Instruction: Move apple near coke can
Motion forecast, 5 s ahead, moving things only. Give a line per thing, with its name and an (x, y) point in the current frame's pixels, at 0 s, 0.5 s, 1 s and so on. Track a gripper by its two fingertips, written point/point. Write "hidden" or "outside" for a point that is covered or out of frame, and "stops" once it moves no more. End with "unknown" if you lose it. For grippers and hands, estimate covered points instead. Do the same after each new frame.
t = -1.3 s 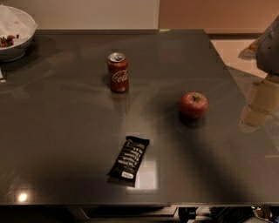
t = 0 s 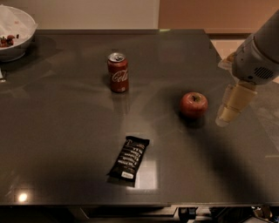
red apple: (194, 105) (194, 105) (194, 105) (194, 105) (190, 102) (183, 98) (177, 93) (164, 89) (154, 86) (148, 85) (144, 85)
robot gripper: (221, 123)/(220, 65) (208, 124)/(209, 71) (200, 126)/(201, 77) (196, 127)/(197, 85) (190, 122)/(191, 87) (183, 114)/(184, 85) (177, 106)/(177, 83) (164, 101)/(164, 79) (153, 98)/(153, 77) (148, 96)/(147, 75) (144, 96)/(144, 76)

